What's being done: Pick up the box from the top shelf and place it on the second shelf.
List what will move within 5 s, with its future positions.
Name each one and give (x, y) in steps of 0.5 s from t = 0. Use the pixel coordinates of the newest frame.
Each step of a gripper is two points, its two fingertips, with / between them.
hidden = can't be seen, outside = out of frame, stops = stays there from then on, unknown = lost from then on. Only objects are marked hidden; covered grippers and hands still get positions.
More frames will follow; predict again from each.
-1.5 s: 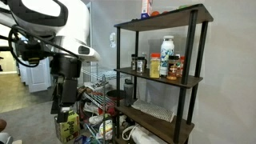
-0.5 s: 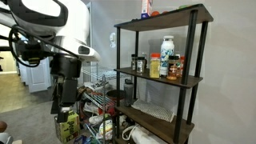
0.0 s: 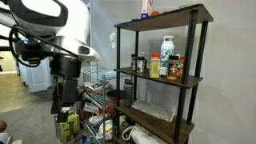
gripper: (61, 122)/(55, 114) (61, 122)/(55, 114) (79, 106)/(70, 103) (109, 72)/(99, 72) (127, 51)/(117, 53) (133, 38)/(123, 42) (133, 38)/(123, 42) (138, 27)/(127, 32) (143, 11)/(132, 17) (143, 1)/(132, 6) (148, 1)/(137, 6)

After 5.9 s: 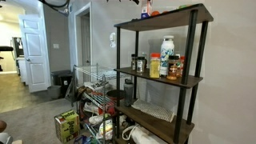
orange, white and blue box: (147, 6) (147, 6) (147, 6) (148, 6) (148, 2) (147, 6) (146, 11) (144, 16) (139, 26) (133, 36) (132, 41)
gripper: (150, 0)/(139, 3) (153, 5)/(143, 8) (154, 5)/(145, 8) (154, 6)/(148, 7) outside/(148, 0) outside (150, 2)/(144, 4) (150, 17)/(144, 18) (147, 29)/(141, 29) (139, 40)/(132, 41) (136, 41)/(130, 41)

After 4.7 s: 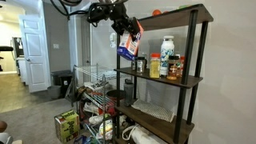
orange, white and blue box: (130, 40) (133, 41) (133, 42) (133, 43) (130, 52) (131, 52) (139, 49) (142, 48) (140, 51) (141, 51) (142, 54)
gripper: (136, 42)/(129, 42) (138, 42)/(132, 42) (138, 45)/(132, 45) (138, 46)/(132, 46) (135, 55)/(130, 54) (136, 55)/(131, 53) (144, 52)/(139, 51) (145, 50)/(140, 50) (144, 52)/(140, 52) (144, 53)/(140, 53) (144, 55)/(140, 54)

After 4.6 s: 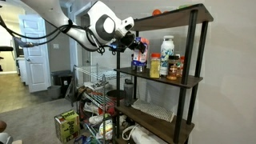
orange, white and blue box: (141, 52) (142, 55) (144, 58) (147, 57) (145, 58) (144, 59) (144, 61) stops
gripper: (144, 53)/(140, 53) (145, 56)/(140, 55) (147, 59)/(143, 58) (151, 57)/(147, 55) (149, 57)/(145, 57) (148, 60)/(144, 59) (148, 61)/(144, 61) (148, 62)/(144, 61) (149, 62)/(144, 61) (151, 60)/(143, 58) (150, 65)/(142, 63)

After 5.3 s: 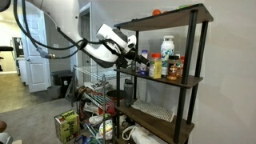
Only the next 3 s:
gripper: (149, 65)/(141, 63) (148, 65)/(140, 62) (144, 67)/(137, 64) (138, 76)/(130, 73) (128, 83)/(121, 79) (124, 80)/(117, 76) (126, 75)/(119, 72)

